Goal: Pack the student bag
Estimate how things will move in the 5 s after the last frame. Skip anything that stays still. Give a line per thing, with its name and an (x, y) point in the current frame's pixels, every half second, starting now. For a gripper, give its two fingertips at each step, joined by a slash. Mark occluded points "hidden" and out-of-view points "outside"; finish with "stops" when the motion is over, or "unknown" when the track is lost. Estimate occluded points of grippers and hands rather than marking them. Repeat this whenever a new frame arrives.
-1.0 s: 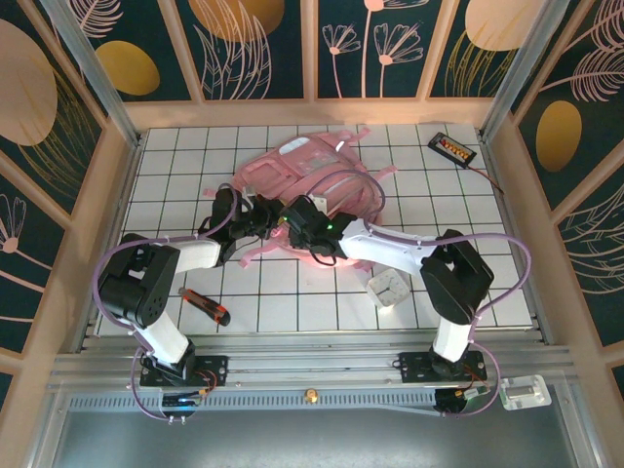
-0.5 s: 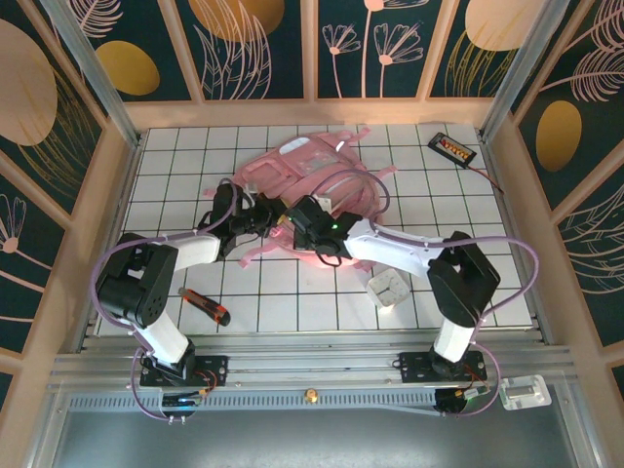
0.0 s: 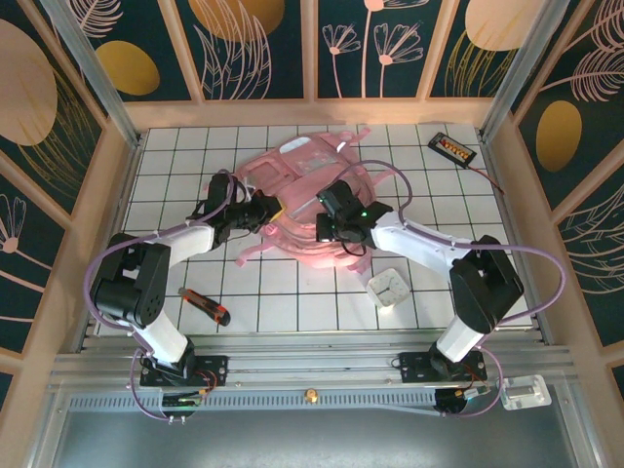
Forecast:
robot's left gripper: (282, 207)/(282, 207) (261, 193)/(269, 184) (253, 217)/(261, 203) (265, 218)/(270, 205) (266, 222)/(272, 207) (271, 219)/(271, 219) (266, 215)/(266, 215) (251, 214)/(257, 202) (274, 228)/(283, 208) (274, 226)/(283, 202) (275, 232)/(281, 209)
robot's right gripper: (326, 228)/(326, 228) (293, 238)/(293, 238) (282, 240)/(282, 240) (282, 239)/(282, 239) (283, 239)/(283, 239) (288, 239)/(288, 239) (315, 233)/(315, 233) (310, 234)/(310, 234) stops

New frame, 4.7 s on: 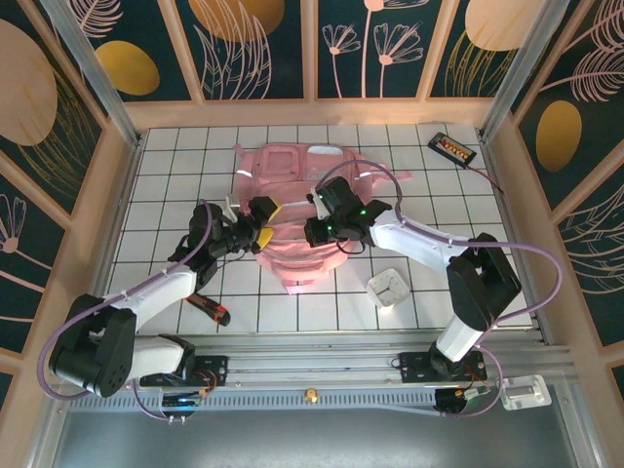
robot's left gripper: (272, 229)/(280, 206) (277, 230)/(282, 210) (280, 224)/(281, 222) (270, 218)/(270, 218) (269, 216)/(269, 216) (269, 214)/(269, 214) (254, 210)/(267, 190) (198, 195)/(225, 186) (169, 231)/(203, 220) (159, 228)/(193, 215) (165, 226)/(199, 217)
robot's right gripper: (308, 235)/(308, 235) (308, 235)/(308, 235) (308, 235)/(308, 235) (328, 230)/(329, 230) (339, 218)/(340, 218) (340, 208)/(344, 205) (364, 170)/(382, 166) (391, 177)/(414, 172) (431, 215)/(460, 223) (428, 205)/(457, 212) (424, 205)/(451, 210)

